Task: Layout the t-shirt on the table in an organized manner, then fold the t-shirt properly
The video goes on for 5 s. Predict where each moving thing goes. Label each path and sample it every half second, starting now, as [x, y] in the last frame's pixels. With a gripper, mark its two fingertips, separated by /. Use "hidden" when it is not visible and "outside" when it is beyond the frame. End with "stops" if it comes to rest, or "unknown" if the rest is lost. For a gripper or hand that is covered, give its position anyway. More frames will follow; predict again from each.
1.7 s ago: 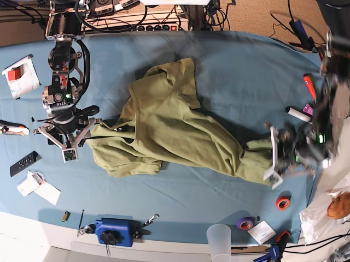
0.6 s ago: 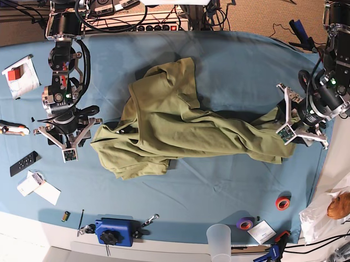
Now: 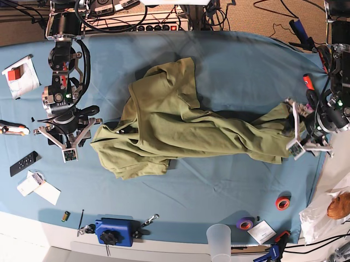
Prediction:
olive green t-shirt: [176, 127] [180, 124] [185, 122] [190, 119] [190, 119] [190, 119] [190, 120] [190, 114] [188, 107] [186, 103] [184, 101]
robot's left gripper: [295, 150]/[284, 137] [285, 137]/[284, 136] [285, 142]/[284, 141] [274, 79]/[273, 78] [272, 75]/[271, 75] [271, 76]/[270, 76] [271, 76]/[270, 76] [271, 71]/[270, 70] [269, 52]/[265, 48] [285, 85]/[270, 74] [290, 145]/[275, 136]
robot's right gripper: [81, 139]/[67, 141] [81, 139]/[67, 141] [81, 141]/[67, 143] [95, 133]/[81, 136] [139, 89]/[129, 96] [153, 82]/[142, 89] [140, 90]/[140, 91] [99, 101]/[98, 101] [84, 80]/[83, 80] [84, 81]/[83, 81] [85, 76]/[84, 76]

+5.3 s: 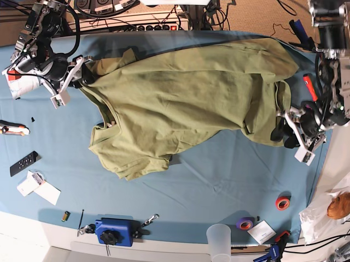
olive green t-shirt: [184, 101] [184, 101] [184, 101] [186, 103] [194, 117] [194, 118] [194, 118] [196, 121] stops
robot's left gripper: [285, 149]/[273, 143] [293, 147]/[280, 146] [280, 143]/[268, 140] [271, 159]/[270, 159] [298, 189]/[297, 189] [305, 181]/[304, 181] [301, 180]/[300, 180] [303, 189]/[302, 189] [309, 193]/[309, 193] stops
robot's right gripper: [93, 76]/[85, 80] [65, 96]/[57, 97] [60, 97]/[51, 99] [59, 98]/[51, 100] [72, 126]/[63, 128] [89, 158]/[81, 159] [101, 150]/[97, 151] [88, 162]/[88, 162] [89, 163]/[89, 163] [105, 159]/[98, 161] [105, 155]/[93, 156]

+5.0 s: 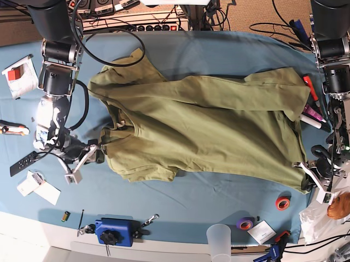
olive green t-shirt: [197, 123] [198, 123] [194, 126] [189, 130] stops
robot's left gripper: [307, 192]/[306, 192] [306, 193]/[306, 193] [290, 191]/[289, 191] [288, 201]/[287, 201] [288, 194]/[278, 193] [312, 180]/[310, 180] [348, 138]/[346, 137] [338, 104]/[336, 103] [349, 107]/[347, 107] [349, 108]/[343, 107] [330, 106]/[323, 104]
robot's right gripper: [105, 155]/[93, 156] [133, 153]/[126, 154] [96, 162]/[95, 162] [90, 173]/[89, 173] [94, 179]/[86, 180] [91, 170]/[84, 172] [95, 132]/[87, 135] [73, 76]/[66, 77] [104, 54]/[94, 55] [131, 54]/[123, 55] [132, 61]/[124, 62]

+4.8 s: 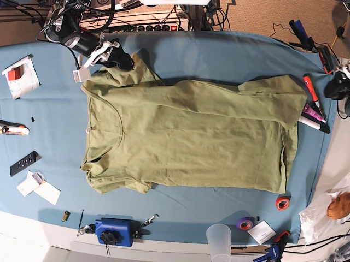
robot's left gripper: [334, 101]/[328, 99] [337, 114]/[330, 112] [313, 121]/[305, 117] [314, 115]/[305, 108] [320, 115]/[312, 109] outside/[344, 159] outside outside/[349, 127] outside [348, 122]/[347, 122] [299, 129]/[296, 127]
robot's right gripper: [133, 61]/[124, 63] [132, 61]/[124, 62] [132, 61]/[124, 63] [132, 61]/[124, 62] [132, 62]/[123, 64] [128, 62]/[119, 64] [128, 62]/[119, 64] [128, 63]/[119, 64] [125, 77]/[116, 78] [121, 77]/[112, 78] [121, 76]/[111, 78]

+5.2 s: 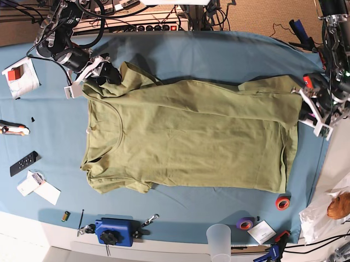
olive green t-shirt: [190, 132] [190, 132] [190, 132] [190, 131] [190, 128] [191, 125] stops
robot's left gripper: [314, 126]/[301, 121] [300, 104]/[289, 99] [294, 98]/[293, 98] [297, 94]/[295, 94] [311, 81]/[310, 81] [326, 101]/[315, 97] outside outside outside [342, 161]/[341, 161] outside
robot's right gripper: [121, 76]/[111, 78] [122, 74]/[113, 76] [117, 79]/[117, 79] [100, 78]/[100, 78] [88, 70]/[87, 70] [90, 68]/[86, 68] [90, 68]/[86, 68] [90, 68]/[86, 68] [90, 68]/[86, 68] [90, 68]/[86, 68] [89, 73]/[85, 73]

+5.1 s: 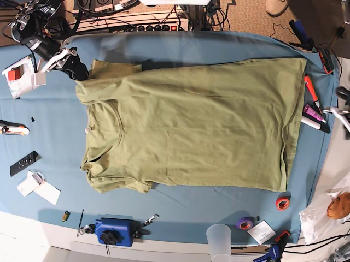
robot's left gripper: [349, 143]/[349, 143] [317, 129]/[317, 129] outside outside outside outside outside outside [348, 98]/[348, 98] [349, 101]/[349, 101] [349, 101]/[349, 101]
robot's right gripper: [89, 73]/[85, 73] [89, 73]/[85, 73] [90, 68]/[86, 68] [91, 57]/[91, 57] [93, 56]/[89, 57] [114, 46]/[107, 47] [116, 64]/[113, 64] [122, 47]/[122, 47] [119, 44]/[109, 48] [102, 55]/[91, 58] [101, 63]/[89, 68]

